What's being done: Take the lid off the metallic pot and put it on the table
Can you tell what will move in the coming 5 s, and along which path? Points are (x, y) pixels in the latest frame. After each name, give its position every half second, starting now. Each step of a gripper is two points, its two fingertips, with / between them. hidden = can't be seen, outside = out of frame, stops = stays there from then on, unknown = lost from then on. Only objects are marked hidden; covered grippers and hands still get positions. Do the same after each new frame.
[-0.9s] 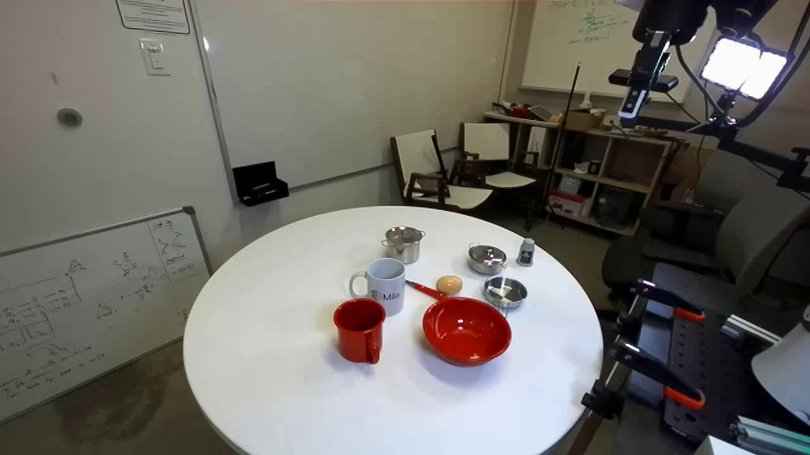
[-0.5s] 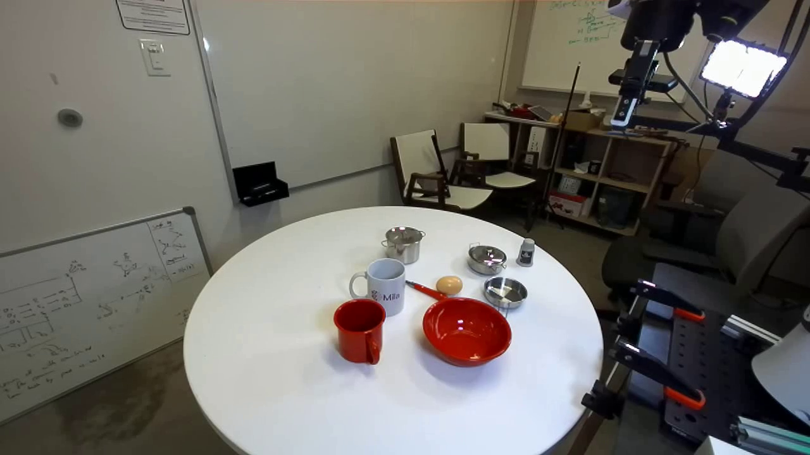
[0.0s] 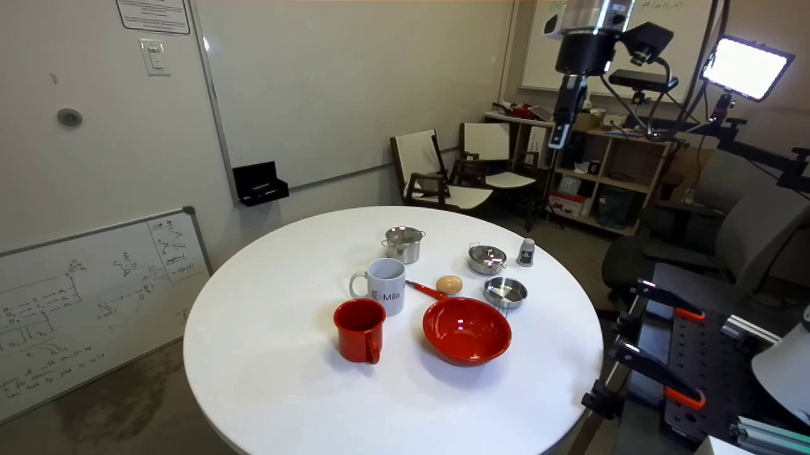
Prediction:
gripper: (559, 144)/(552, 148) (503, 157)/(490, 167) (495, 161)/(482, 171) (480, 173)/(466, 183) (441, 192)/(425, 202) (425, 204)/(405, 213) (422, 213)/(399, 221) (422, 220)/(398, 228) (419, 222)/(395, 230) (414, 227)/(396, 234) (405, 232)/(402, 233)

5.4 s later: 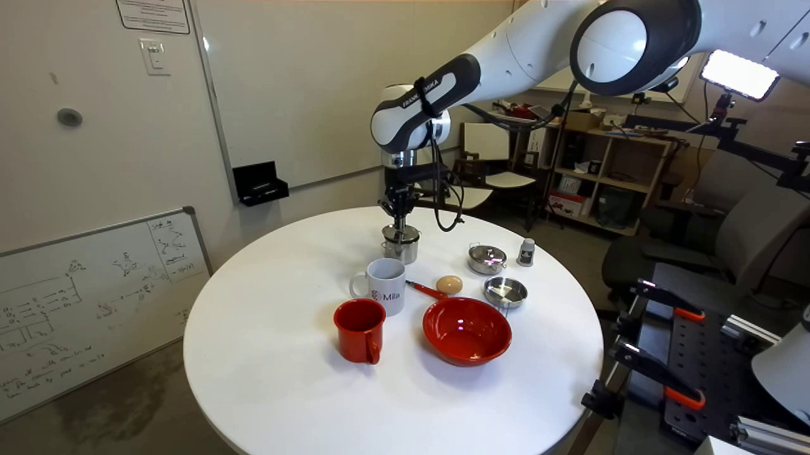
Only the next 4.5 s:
small metal pot lid: (401, 234) (405, 208) (423, 209) (440, 229) (447, 238) (449, 246) (444, 253) stops
gripper: (402, 229)/(401, 229) (403, 203)/(402, 203) (424, 205)/(424, 205) (441, 226)/(441, 226) (449, 235)/(448, 235) (452, 243)/(451, 243) (447, 249)/(446, 249) (450, 249)/(440, 251) (458, 241)/(432, 245) (460, 217)/(431, 221)

